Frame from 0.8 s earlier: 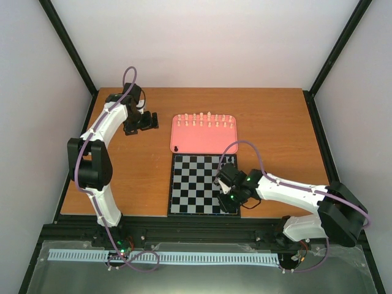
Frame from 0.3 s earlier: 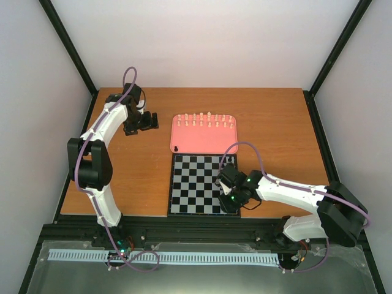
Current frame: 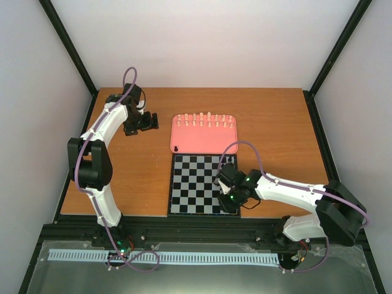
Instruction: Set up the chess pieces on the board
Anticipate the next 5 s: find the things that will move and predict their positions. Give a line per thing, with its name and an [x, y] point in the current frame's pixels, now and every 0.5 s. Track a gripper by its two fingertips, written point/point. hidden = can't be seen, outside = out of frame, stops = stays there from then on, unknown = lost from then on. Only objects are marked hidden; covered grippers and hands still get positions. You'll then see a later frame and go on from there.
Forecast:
robot's right gripper: [221, 208]/[224, 206] [216, 201]/[221, 198] [184, 157]/[196, 151] [174, 148]/[183, 145] [173, 149]/[179, 146] [176, 148]/[177, 148] [187, 140]/[189, 139] [225, 186]/[227, 186] [229, 205]/[231, 204] [231, 209]/[233, 209] [233, 209]/[235, 209]

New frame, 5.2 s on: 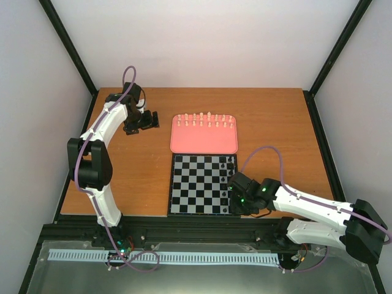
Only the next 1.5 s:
robot's right gripper: [233, 209]/[235, 209] [232, 208]/[234, 208] [230, 208]/[236, 208] [217, 189]/[241, 190]

